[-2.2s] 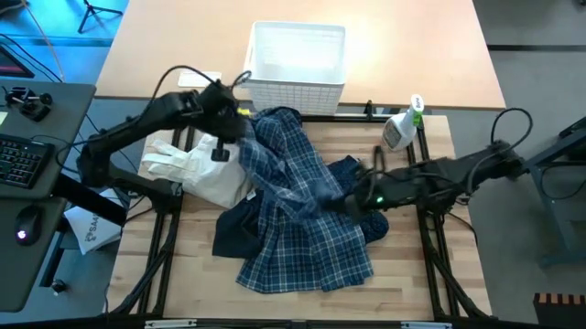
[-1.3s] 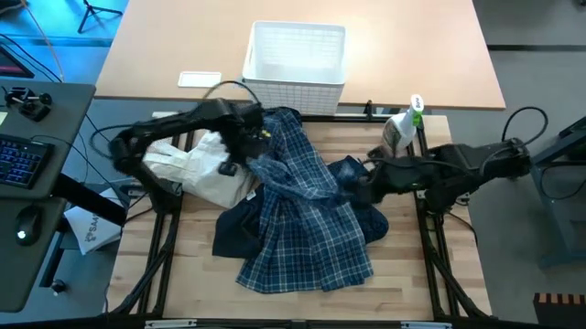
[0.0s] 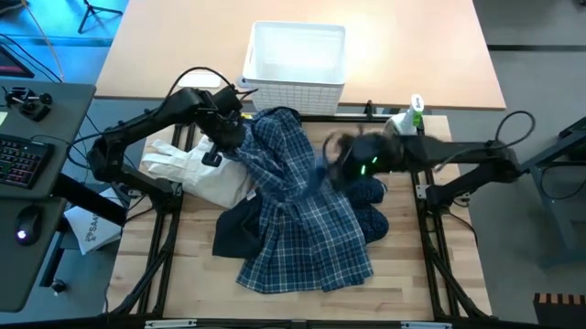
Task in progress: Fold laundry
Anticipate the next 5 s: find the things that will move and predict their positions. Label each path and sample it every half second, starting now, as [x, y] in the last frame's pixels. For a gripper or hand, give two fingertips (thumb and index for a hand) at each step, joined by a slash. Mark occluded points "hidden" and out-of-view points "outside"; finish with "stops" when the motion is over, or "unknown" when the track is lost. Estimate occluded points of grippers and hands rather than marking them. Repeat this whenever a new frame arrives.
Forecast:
human hand: outside outside outside outside outside [190, 323]/[170, 312] [241, 325]/[224, 310] outside outside outside outside
robot's left gripper: [236, 153]/[236, 153] [241, 154]/[241, 154] [241, 156]/[241, 156] [241, 156]/[241, 156] [226, 152]/[226, 152] [244, 140]/[244, 140] [275, 154]/[275, 154] [262, 150]/[262, 154] [239, 140]/[241, 140] [229, 132]/[231, 132] [234, 132]/[238, 128]
robot's right gripper: [320, 164]/[320, 164] [347, 169]/[348, 169] [312, 159]/[311, 154] [311, 181]/[317, 175] [300, 197]/[300, 197] [287, 211]/[287, 211] [293, 228]/[293, 228] [308, 220]/[308, 220] [305, 215]/[305, 215] [301, 212]/[301, 212] [300, 212]/[300, 212]

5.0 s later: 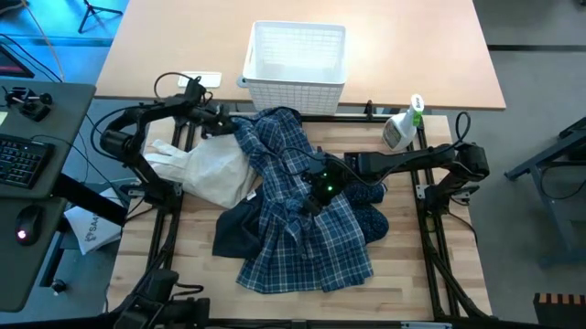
robot's left gripper: [234, 132]/[238, 128] [240, 120]/[241, 120] [243, 93]/[243, 93] [251, 93]/[251, 93] [242, 112]/[242, 112] [252, 110]/[252, 110] [263, 121]/[263, 121] [242, 119]/[246, 123] [225, 137]/[231, 141] [252, 134]/[248, 143] [251, 139]/[246, 146]
robot's right gripper: [300, 212]/[300, 212] [300, 216]/[300, 216] [294, 224]/[294, 224] [289, 222]/[289, 222] [296, 225]/[296, 225] [311, 186]/[311, 186] [331, 214]/[331, 214] [331, 234]/[331, 234] [318, 211]/[318, 211] stops

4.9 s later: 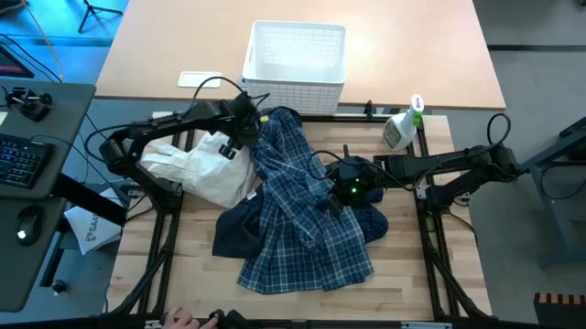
human hand: [216, 319]/[190, 315] [200, 317]/[182, 309] [183, 314]/[174, 302] [199, 297]/[190, 287] [222, 289]/[213, 280] [250, 297]/[240, 286] [264, 303]/[251, 292] [255, 304]/[240, 302] outside outside outside
robot's left gripper: [252, 136]/[247, 144] [256, 140]/[255, 142] [243, 124]/[243, 124] [250, 122]/[250, 122] [262, 120]/[262, 120] [284, 134]/[284, 134] [294, 136]/[294, 136] [286, 130]/[285, 131] [266, 122]/[266, 125] [247, 124]/[249, 131] [227, 152]/[228, 159]
robot's right gripper: [318, 207]/[318, 207] [319, 210]/[319, 210] [305, 222]/[305, 222] [305, 196]/[305, 196] [290, 235]/[290, 235] [324, 258]/[324, 258] [359, 259]/[359, 259] [367, 243]/[375, 241] [344, 205]/[355, 201] [311, 239]/[317, 230] [257, 271]/[264, 266]

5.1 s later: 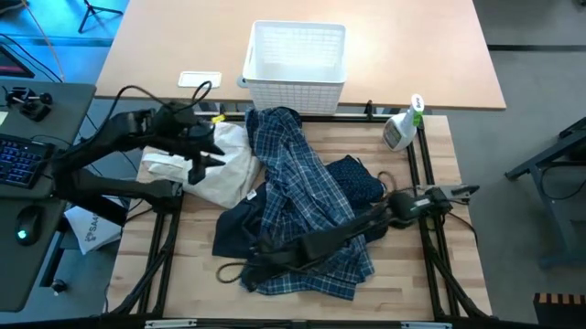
blue plaid garment: [301, 210] [301, 210] [301, 210] [305, 209] [308, 209] [311, 208] [312, 208] [313, 209] [313, 209] [310, 208] [309, 208]
human hand: outside outside outside outside outside outside outside outside outside [252, 313]/[247, 306] [249, 310]/[234, 308]
robot's left gripper: [224, 155]/[224, 163] [221, 161]/[221, 169] [222, 161]/[222, 169] [227, 162]/[227, 170] [227, 162]/[227, 170] [227, 163]/[227, 171] [239, 161]/[239, 168] [279, 153]/[279, 161] [275, 125]/[276, 137] [286, 129]/[284, 140] [285, 137]/[283, 145]
robot's right gripper: [246, 274]/[253, 269] [243, 271]/[248, 268] [242, 269]/[250, 260] [288, 283]/[292, 276] [297, 301]/[308, 292] [287, 285]/[294, 281] [308, 294]/[308, 294] [341, 289]/[341, 289] [327, 291]/[327, 291] [314, 288]/[314, 288] [308, 286]/[308, 286]

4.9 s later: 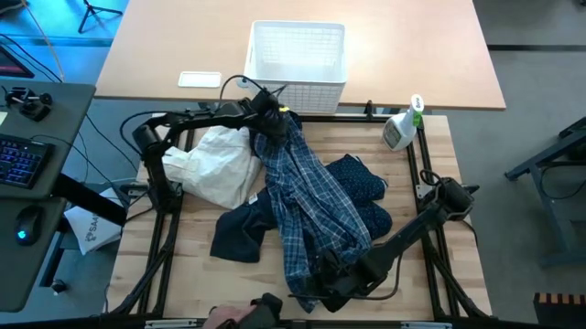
human hand: [255, 310]/[240, 307] [226, 312]/[209, 312] outside [250, 302]/[231, 301] [223, 311]/[207, 308] [190, 323]/[178, 317] [151, 316]/[144, 317] [153, 317]/[146, 318] [159, 316]/[151, 318] [165, 314]/[156, 318] outside
robot's left gripper: [288, 133]/[285, 142] [283, 129]/[283, 129] [279, 118]/[279, 121] [282, 129]/[280, 138] [283, 132]/[283, 132] [257, 91]/[257, 91] [233, 72]/[234, 72] [234, 69]/[234, 69] [236, 71]/[236, 71] [238, 82]/[238, 82] [243, 109]/[246, 113]
robot's right gripper: [309, 287]/[309, 287] [306, 285]/[306, 285] [310, 287]/[310, 287] [310, 291]/[310, 291] [310, 291]/[310, 291] [331, 287]/[331, 287] [341, 293]/[341, 293] [349, 290]/[349, 290] [362, 266]/[362, 266] [365, 285]/[368, 284] [371, 253]/[383, 251]

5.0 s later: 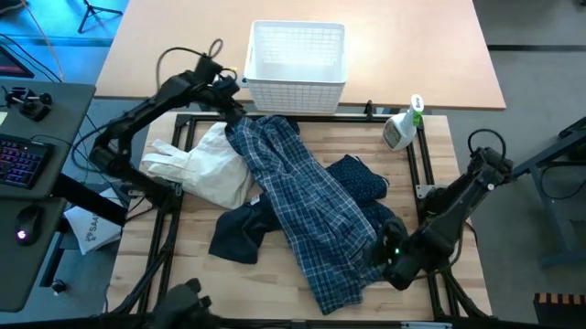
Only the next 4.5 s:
human hand: outside outside outside [195, 313]/[177, 310] [193, 313]/[172, 308] [178, 307]/[162, 303] [161, 301]/[151, 299] outside outside outside
robot's left gripper: [243, 109]/[246, 113] [227, 115]/[232, 121] [226, 122]/[228, 128] [243, 135]/[243, 136] [252, 95]/[252, 95] [256, 85]/[256, 85] [239, 89]/[240, 92] [237, 85]/[241, 92] [254, 135]/[254, 141] [257, 185]/[257, 190]
robot's right gripper: [371, 253]/[383, 251] [365, 241]/[376, 240] [368, 234]/[379, 232] [368, 234]/[379, 232] [367, 231]/[378, 229] [364, 230]/[375, 228] [356, 227]/[366, 224] [358, 231]/[366, 227] [379, 256]/[386, 252] [368, 270]/[368, 269]

